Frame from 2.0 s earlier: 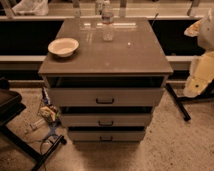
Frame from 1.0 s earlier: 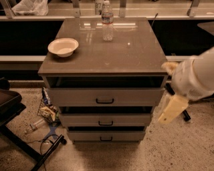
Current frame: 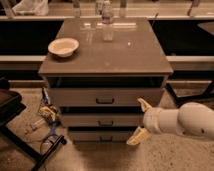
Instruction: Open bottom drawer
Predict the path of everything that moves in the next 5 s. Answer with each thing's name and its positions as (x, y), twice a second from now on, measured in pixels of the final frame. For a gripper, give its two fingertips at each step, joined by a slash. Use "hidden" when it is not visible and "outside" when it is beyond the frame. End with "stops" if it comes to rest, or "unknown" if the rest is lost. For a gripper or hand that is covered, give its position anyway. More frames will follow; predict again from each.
white robot gripper with yellow fingers: (138, 99)/(127, 143) (137, 104)/(125, 145) (135, 109)/(122, 147) (132, 115)/(121, 150) (130, 125)/(121, 158) (126, 127)/(118, 160) (122, 130)/(116, 163) (121, 129)/(114, 160) (119, 127)/(113, 156) (119, 127)/(114, 153) (119, 128)/(114, 150)

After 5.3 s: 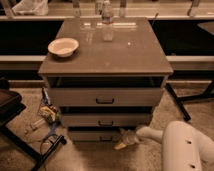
gray bottom drawer with black handle: (106, 134) (106, 135) (105, 138) (105, 138) (106, 140) (106, 141) (106, 144) (106, 145) (106, 146) stops
white robot gripper with yellow fingers: (119, 128)/(115, 148) (118, 131)/(115, 143) (117, 136)/(116, 142) (117, 137)/(116, 143) (117, 140)/(116, 146) (118, 143)/(117, 149) (118, 148)/(118, 154) (119, 150)/(119, 156) (120, 152)/(119, 158) (120, 155)/(120, 158) (120, 156)/(120, 158)

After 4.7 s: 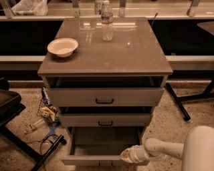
gray bottom drawer with black handle: (106, 147) (106, 147) (106, 147) (106, 147) (106, 147) (106, 147) (106, 147) (106, 148) (106, 150) (106, 153) (106, 158)
white robot gripper with yellow fingers: (121, 156)/(121, 158) (118, 153)/(118, 156) (112, 147)/(112, 150) (113, 147)/(113, 149) (114, 145)/(115, 148) (114, 143)/(115, 145) (115, 144)/(115, 146) (116, 148)/(117, 150) (118, 153)/(119, 156) (120, 159)/(120, 162) (121, 167)/(122, 170)

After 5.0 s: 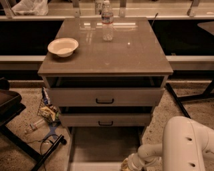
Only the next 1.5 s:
white robot gripper with yellow fingers: (121, 167)/(122, 170) (121, 166)/(122, 169) (123, 159)/(123, 170) (125, 152)/(125, 170)

